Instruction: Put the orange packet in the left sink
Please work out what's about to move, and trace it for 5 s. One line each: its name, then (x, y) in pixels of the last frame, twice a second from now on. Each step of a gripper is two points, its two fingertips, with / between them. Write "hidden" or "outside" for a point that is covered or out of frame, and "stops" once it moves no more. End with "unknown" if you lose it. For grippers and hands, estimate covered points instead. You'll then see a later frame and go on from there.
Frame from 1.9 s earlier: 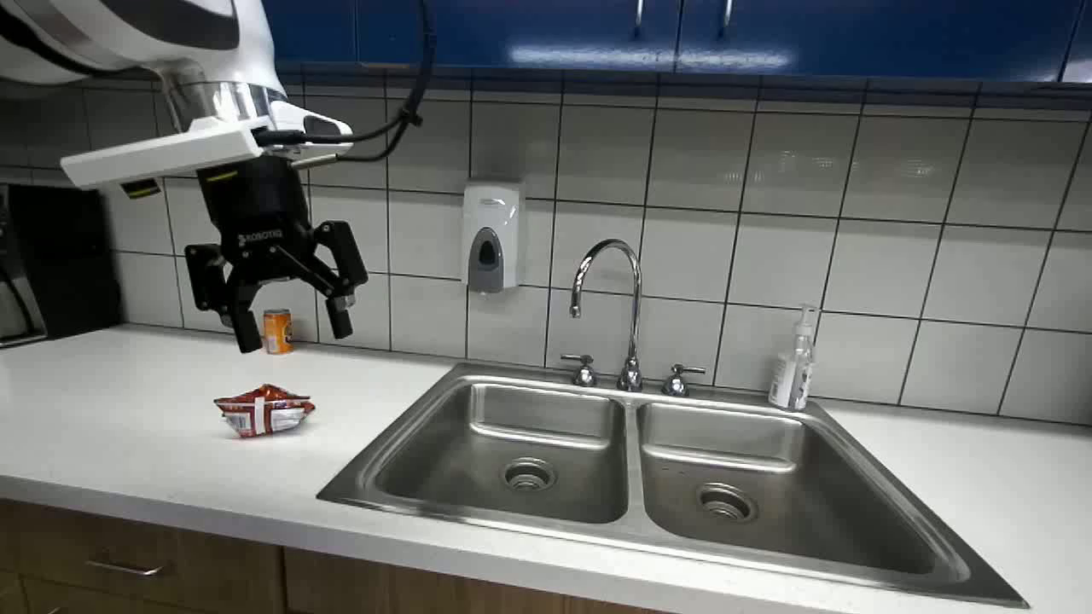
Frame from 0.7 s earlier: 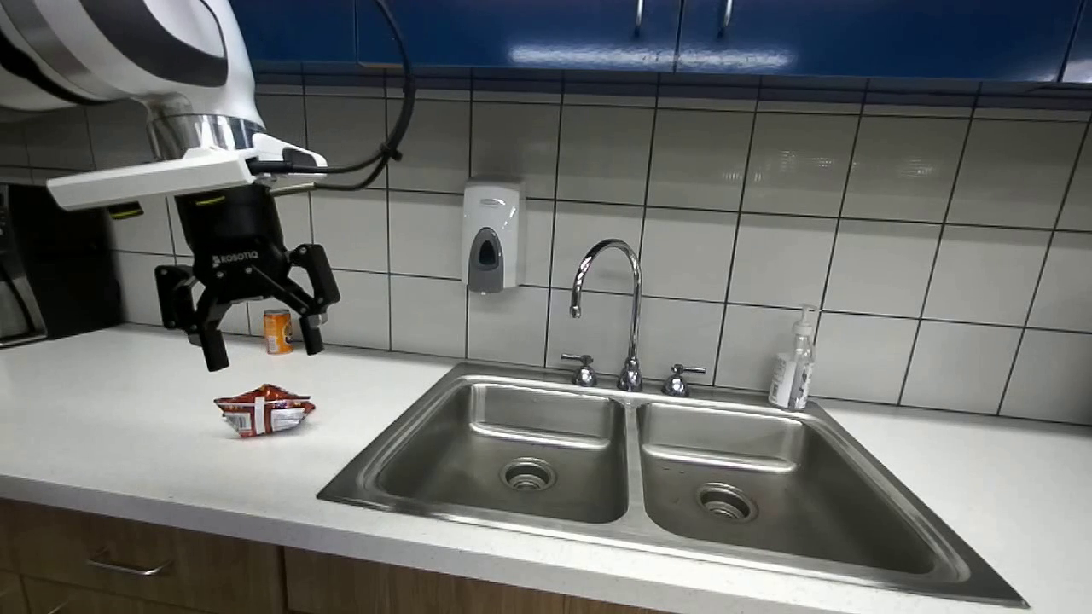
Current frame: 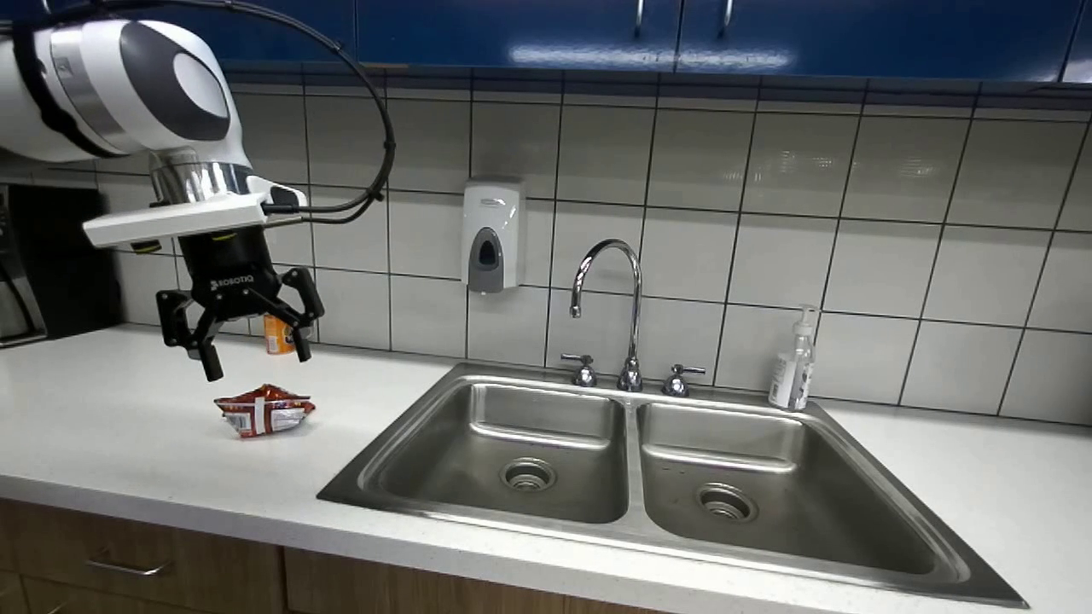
red-orange snack packet: (264, 411) (264, 411) (264, 411) (264, 411) (264, 411) (264, 411) (265, 411) (267, 410) (270, 406) (274, 392) (293, 370)
gripper: (304, 360)/(220, 379) (300, 355)/(223, 374) (280, 357)/(207, 374) (274, 362)/(207, 376) (281, 376)/(219, 387) (293, 380)/(235, 390) (292, 388)/(253, 394) (278, 392)/(274, 392) (277, 390)/(277, 390) (279, 374)/(279, 374) (297, 350)/(297, 350)

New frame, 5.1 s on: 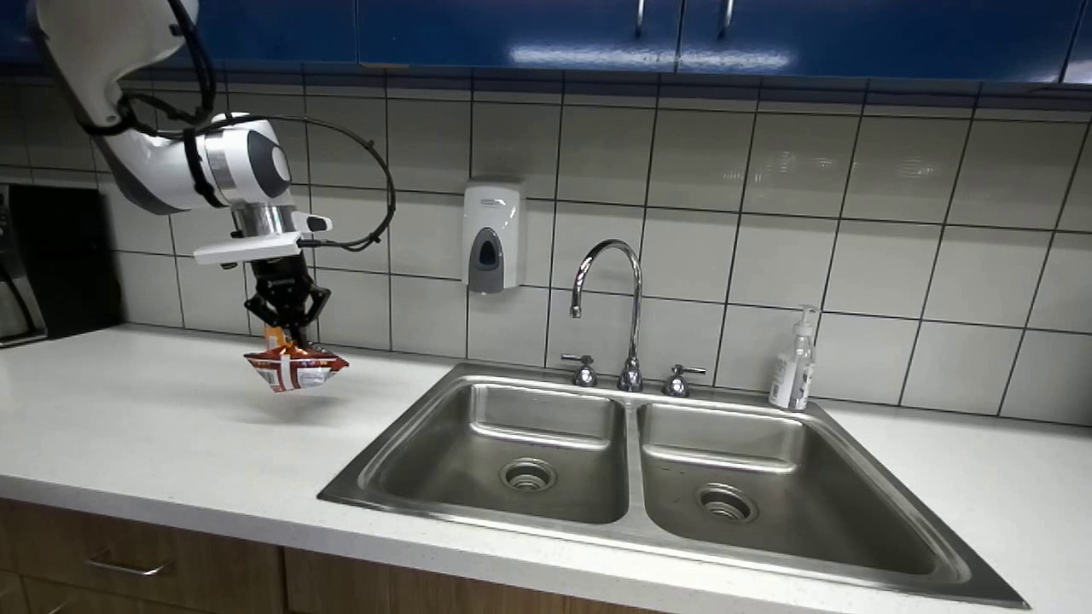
red-orange snack packet: (295, 367) (344, 366) (406, 380) (448, 406) (466, 437) (467, 462) (470, 486) (476, 497) stops
gripper: (302, 348)/(302, 348) (351, 347)/(351, 347) (411, 360)/(410, 360) (455, 387)/(454, 388) (470, 415)/(469, 415) (468, 442)/(468, 442) (474, 468)/(473, 468) (481, 486)/(480, 486) (484, 489)/(479, 489) (501, 476)/(467, 478) (515, 440)/(466, 443)

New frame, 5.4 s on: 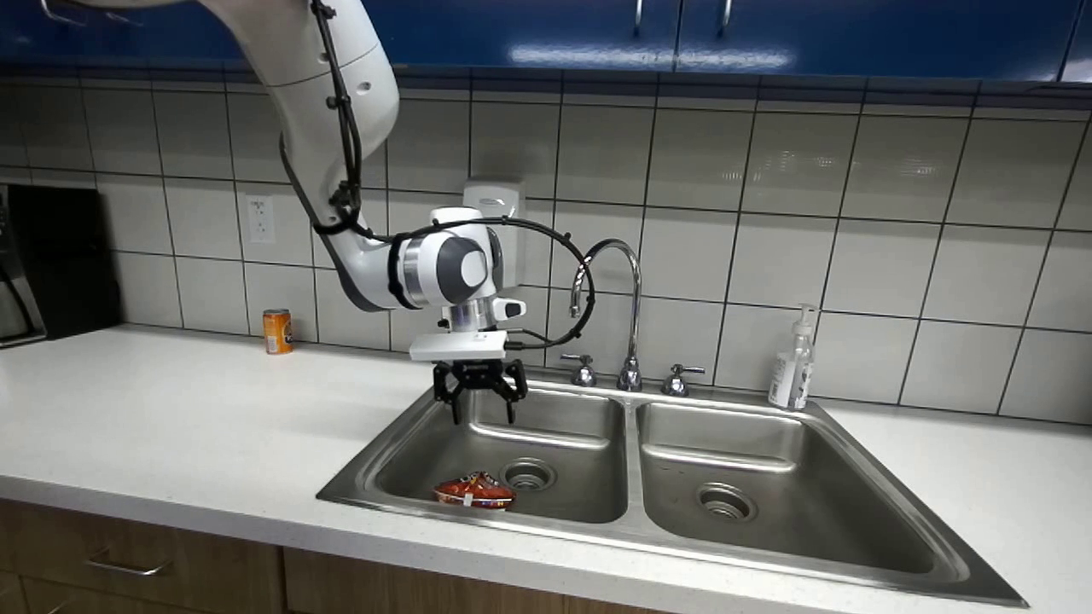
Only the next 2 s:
gripper: (511, 422)/(460, 425) (489, 387)/(435, 390) (453, 352)/(394, 356) (391, 332)/(327, 337) (334, 328)/(265, 332)

